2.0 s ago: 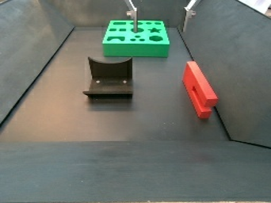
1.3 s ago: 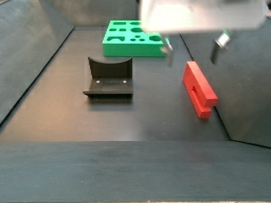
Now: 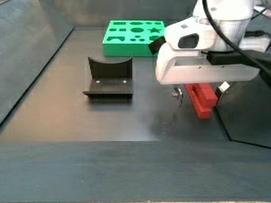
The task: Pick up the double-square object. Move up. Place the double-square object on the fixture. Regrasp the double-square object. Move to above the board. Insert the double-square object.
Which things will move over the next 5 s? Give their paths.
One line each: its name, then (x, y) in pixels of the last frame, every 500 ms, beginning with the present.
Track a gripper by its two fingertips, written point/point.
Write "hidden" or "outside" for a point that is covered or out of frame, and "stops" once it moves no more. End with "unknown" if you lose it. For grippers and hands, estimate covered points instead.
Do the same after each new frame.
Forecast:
red double-square peg: (199, 88) (194, 88) (194, 86) (196, 78) (197, 70) (199, 62) (204, 46) (210, 27) (205, 14) (189, 11) (175, 9)
gripper: (180, 105)/(213, 103) (188, 107)/(203, 107) (189, 106)/(203, 105) (187, 105)/(201, 104) (189, 93)/(204, 93) (191, 82)/(207, 82) (195, 67)/(213, 67) (202, 48)/(221, 48) (195, 34)/(214, 35) (179, 30)/(198, 31) (163, 27)/(181, 29)

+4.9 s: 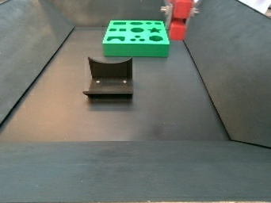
red double-square peg: (178, 8) (164, 10) (150, 11) (136, 13) (123, 14) (113, 18) (111, 33) (111, 50) (110, 61) stops
gripper: (166, 28)/(185, 29) (152, 26)/(170, 28) (139, 26)/(156, 26) (127, 25)/(144, 25) (114, 26)/(131, 25) (104, 26)/(121, 26) (103, 43)/(119, 42) (104, 66)/(119, 66) (103, 80)/(116, 80) (93, 76)/(124, 76) (89, 58)/(123, 58)

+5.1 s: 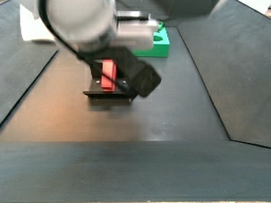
gripper: (88, 53)/(122, 53) (84, 27)/(119, 26) outside outside outside outside outside outside (90, 10)/(125, 8) (93, 36)/(125, 34) (101, 52)/(120, 50)

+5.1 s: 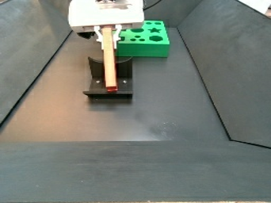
red double-square peg: (110, 60) (106, 40) (103, 19) (100, 4) (99, 0) hidden hidden hidden hidden (131, 0) (128, 0)
gripper: (103, 51)/(117, 50) (100, 33)/(114, 32) (95, 7)/(112, 6) outside outside outside outside outside outside outside outside

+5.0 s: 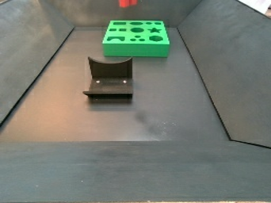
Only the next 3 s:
red double-square peg: (128, 0) (125, 0) (121, 1) (116, 1) (116, 3) (114, 9) (119, 14)
gripper: outside outside outside outside outside outside (123, 2)/(122, 5)

